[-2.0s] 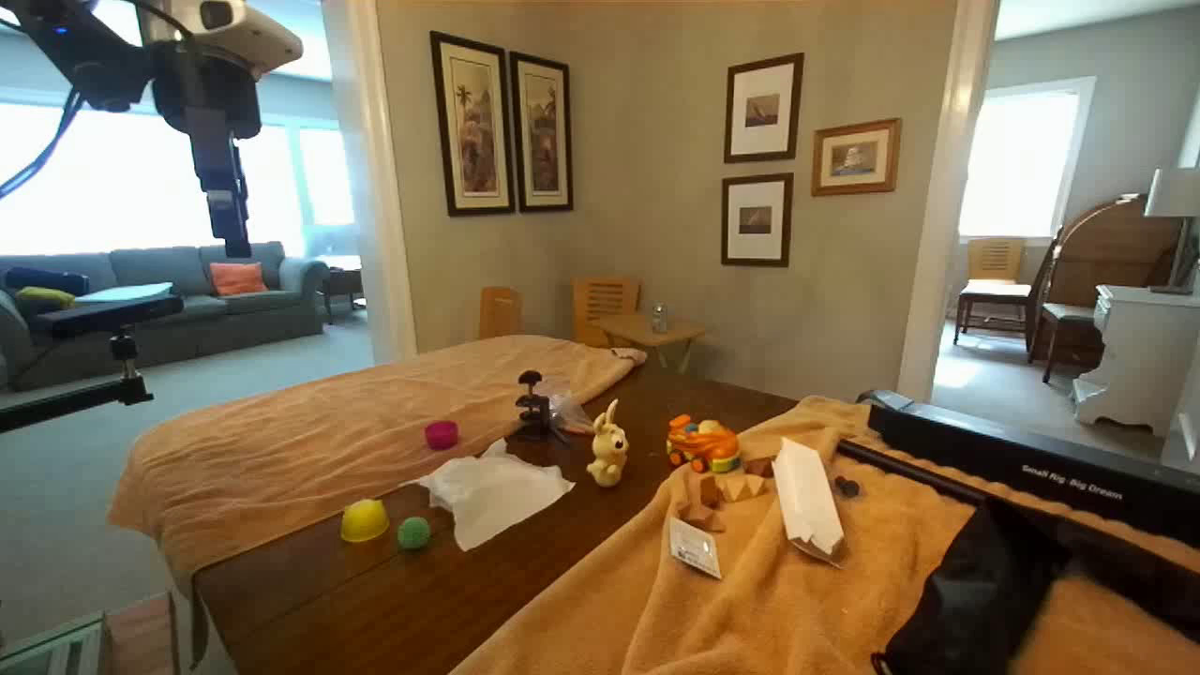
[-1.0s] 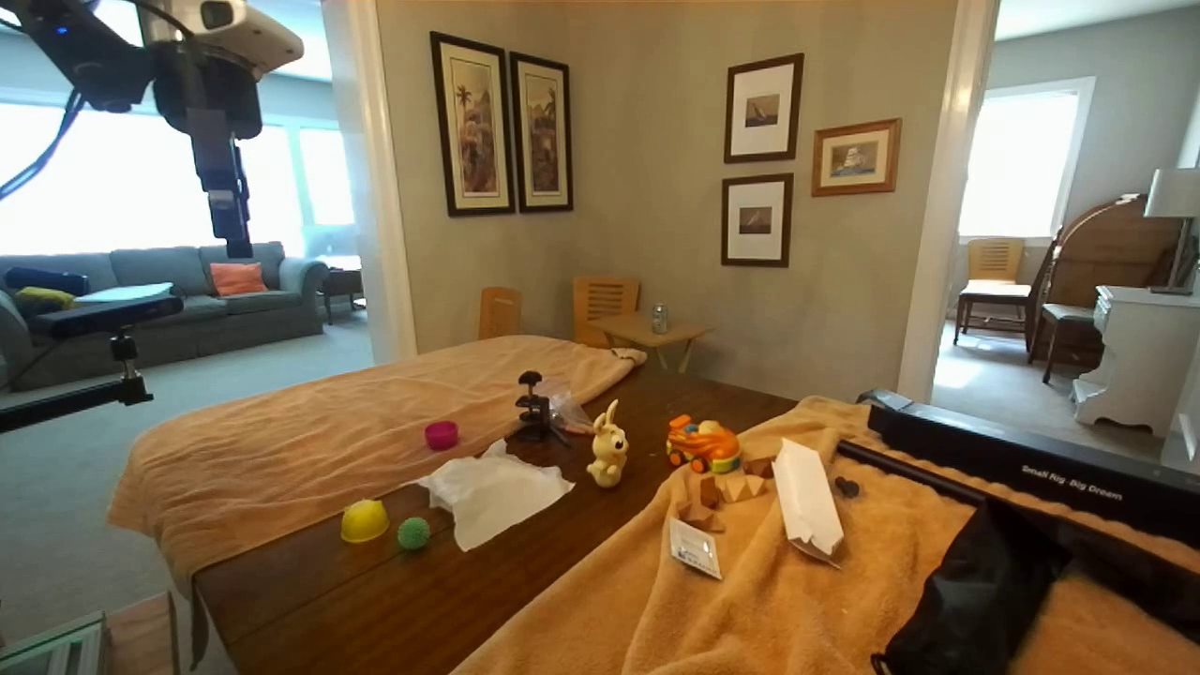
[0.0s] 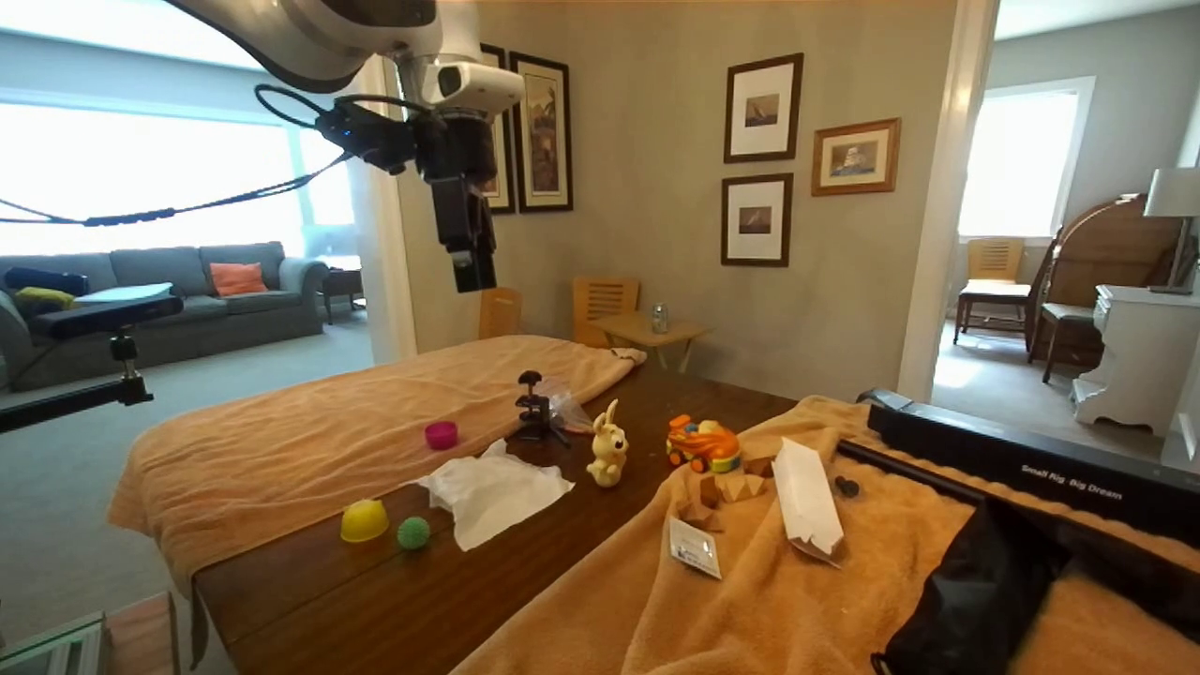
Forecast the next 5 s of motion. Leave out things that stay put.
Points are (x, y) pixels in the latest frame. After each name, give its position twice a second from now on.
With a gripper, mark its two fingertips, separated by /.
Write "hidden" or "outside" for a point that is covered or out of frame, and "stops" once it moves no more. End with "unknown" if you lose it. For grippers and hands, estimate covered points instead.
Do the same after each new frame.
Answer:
gripper: (473, 290)/(490, 288) (477, 291)/(494, 288) (546, 311)/(565, 299) (576, 328)/(583, 317) (582, 329)/(587, 319) (583, 331)/(588, 320) (611, 339)/(600, 323) (610, 351)/(600, 331) (600, 363)/(592, 341) (583, 373)/(578, 351) (573, 382)/(570, 360)

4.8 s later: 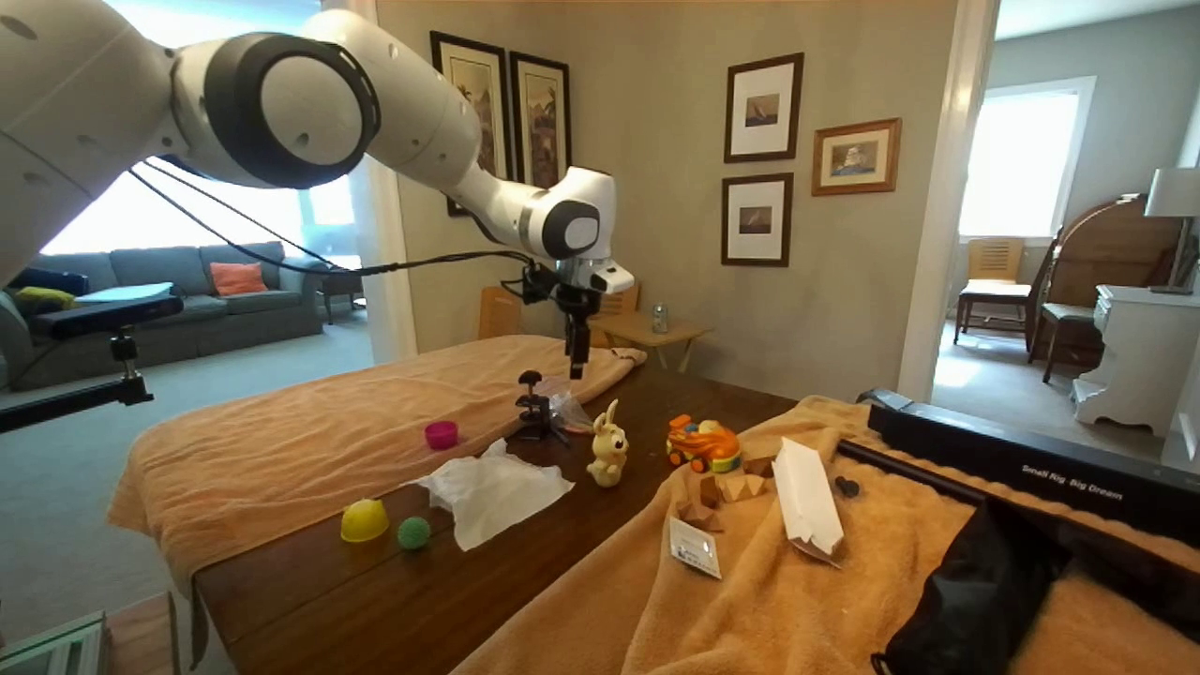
clear plastic zip bag: (566, 409) (566, 409) (566, 409) (566, 410) (566, 408) (568, 407) (571, 408) (571, 396) (568, 378) (549, 362) (537, 381)
gripper: (576, 378)/(572, 357) (571, 385)/(568, 365) (573, 391)/(569, 370) (566, 396)/(563, 382) (566, 388)/(565, 385) (571, 385)/(571, 385) (576, 379)/(576, 379) (576, 373)/(576, 373) (565, 342)/(564, 342) (557, 318)/(556, 318) (542, 324)/(542, 324)

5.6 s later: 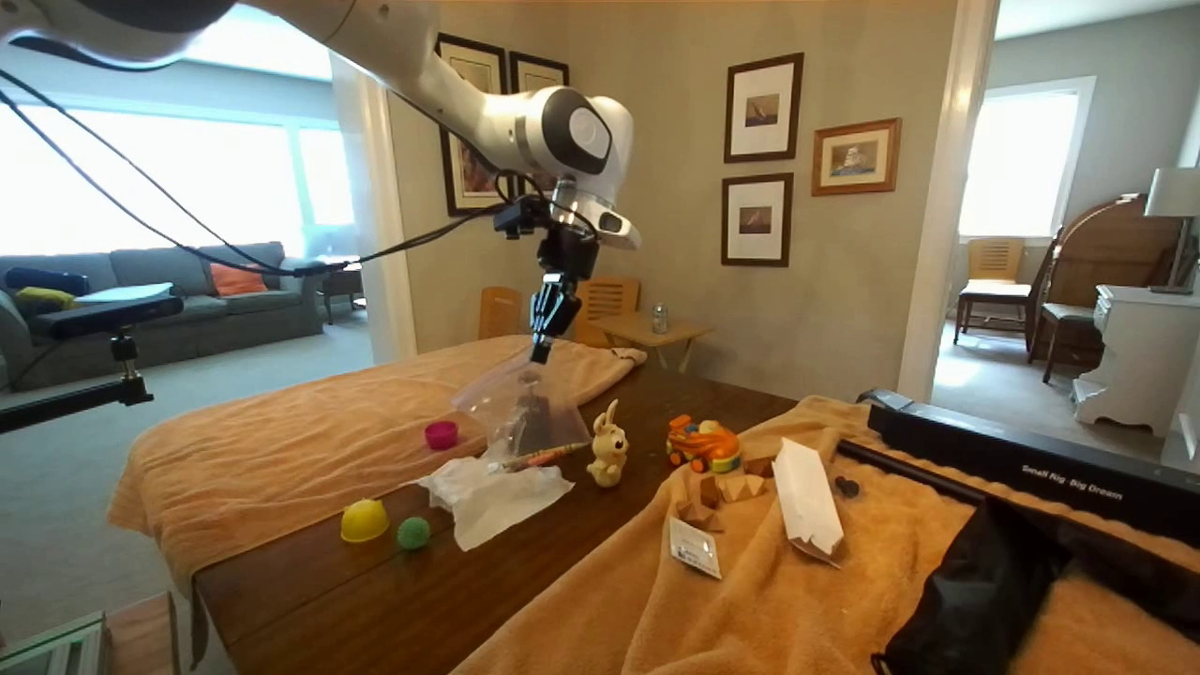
clear plastic zip bag: (523, 414) (534, 442) (557, 467) stops
gripper: (539, 363)/(539, 362) (558, 391)/(557, 391) (565, 391)/(551, 386) (585, 340)/(555, 334) (603, 334)/(565, 327) (604, 338)/(561, 331) (606, 362)/(556, 356) (594, 372)/(541, 364) (591, 375)/(539, 366) (593, 380)/(542, 376) (579, 400)/(535, 401)

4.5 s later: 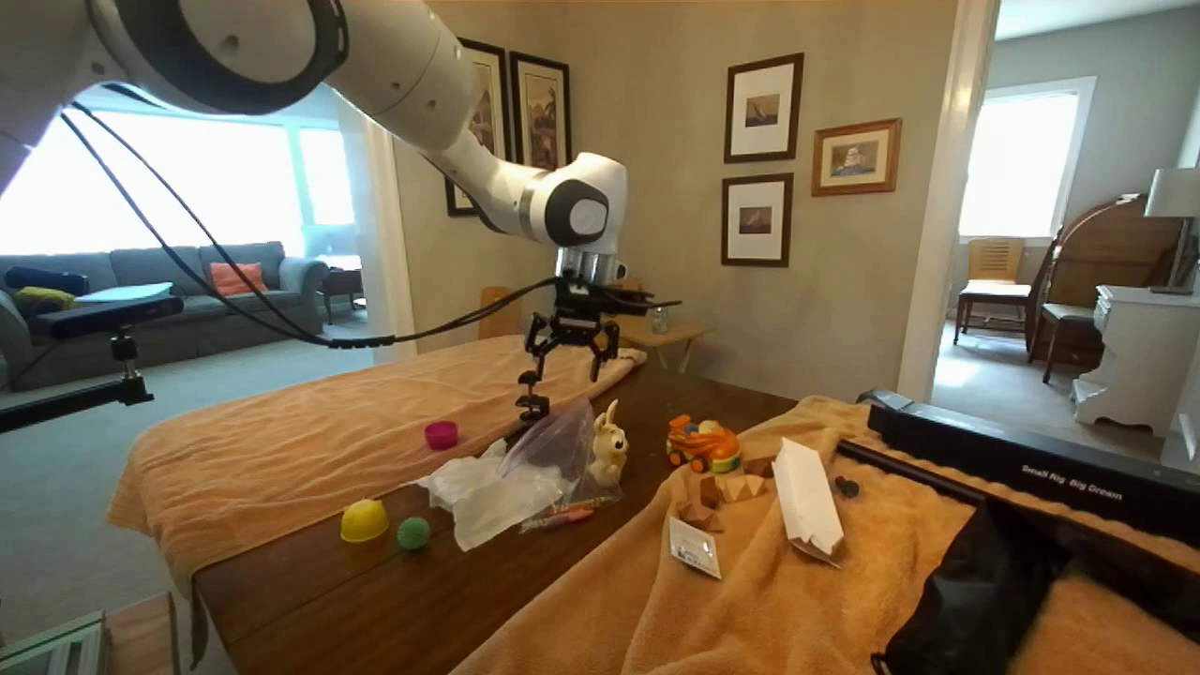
gripper: (592, 381)/(542, 378) (579, 401)/(535, 403) (586, 412)/(544, 416) (582, 419)/(543, 425) (582, 425)/(544, 432) (586, 431)/(548, 439) (582, 436)/(546, 444) (577, 442)/(553, 448) (568, 446)/(564, 447) (569, 443)/(567, 443) (580, 435)/(560, 440)

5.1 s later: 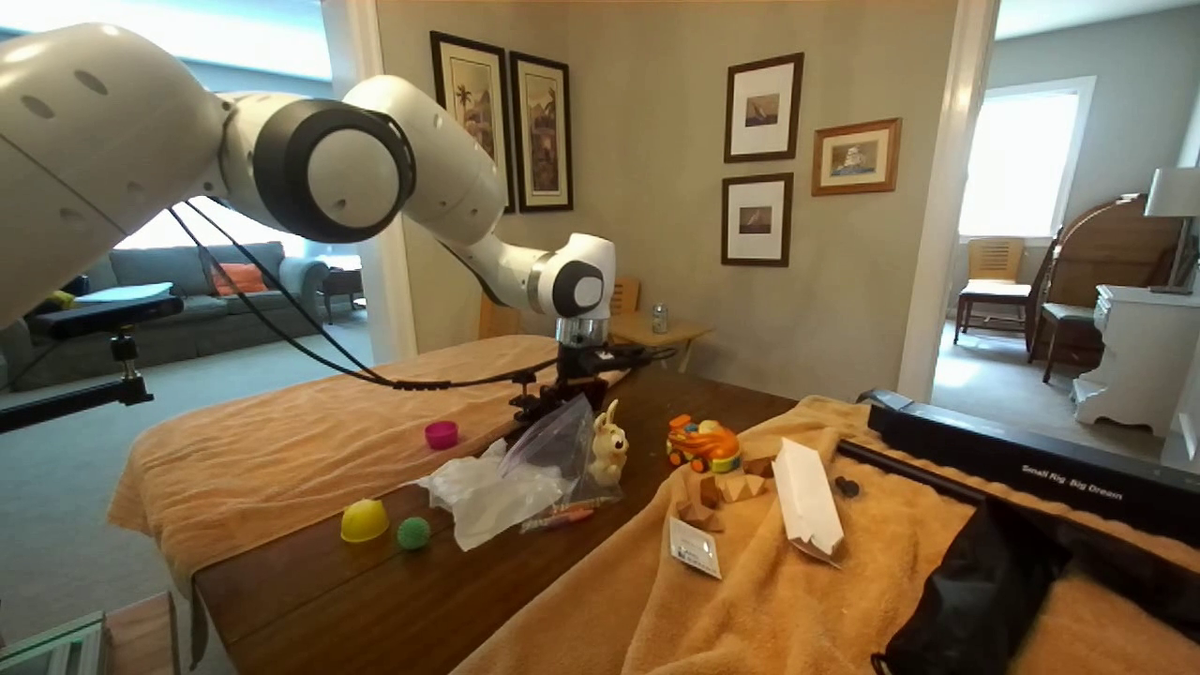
dark crayon: hidden hidden hidden hidden (634, 411) (646, 406) (661, 400) (678, 393) (694, 385) hidden hidden
gripper: (581, 434)/(558, 440) (591, 434)/(555, 443) (597, 438)/(563, 448) (605, 405)/(569, 415) (624, 355)/(582, 364) (642, 354)/(597, 360) (642, 357)/(601, 358) (639, 360)/(600, 357) (630, 329)/(592, 328) (625, 316)/(592, 314) (607, 315)/(576, 311)

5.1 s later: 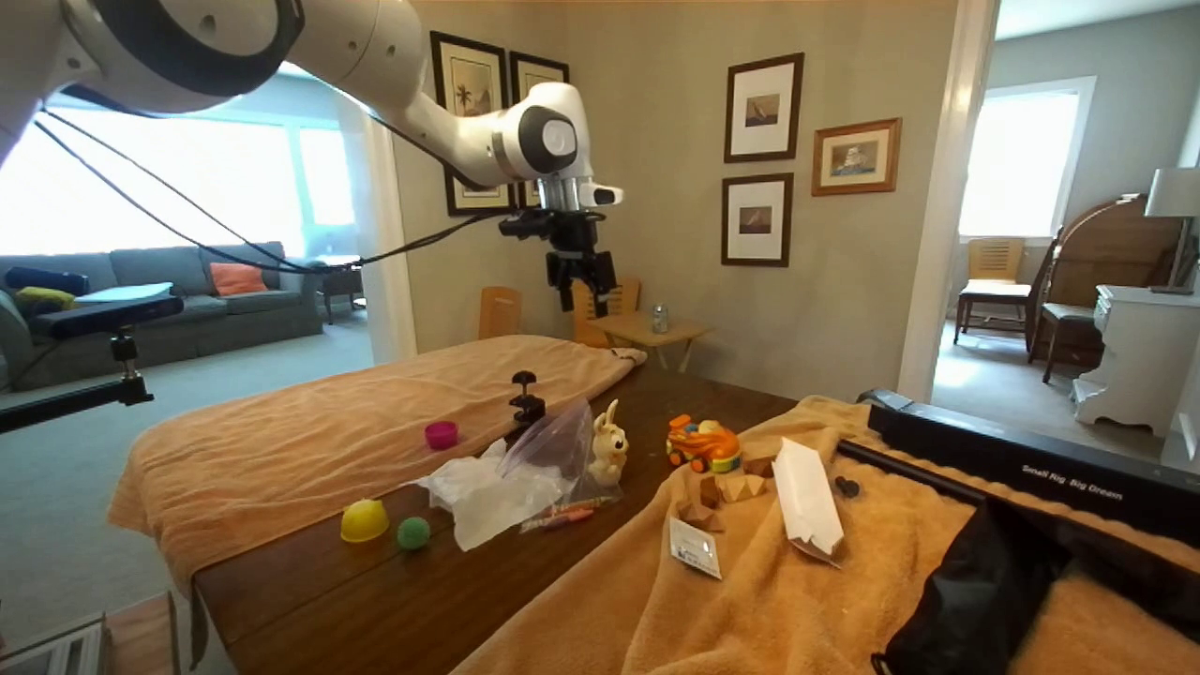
gripper: (603, 316)/(572, 311) (581, 316)/(550, 310) (567, 306)/(529, 300) (565, 308)/(527, 302) (519, 333)/(482, 326) (484, 355)/(449, 348) (457, 370)/(411, 364) (452, 405)/(399, 398) (450, 440)/(396, 431) (449, 449)/(393, 439) (450, 455)/(391, 448)

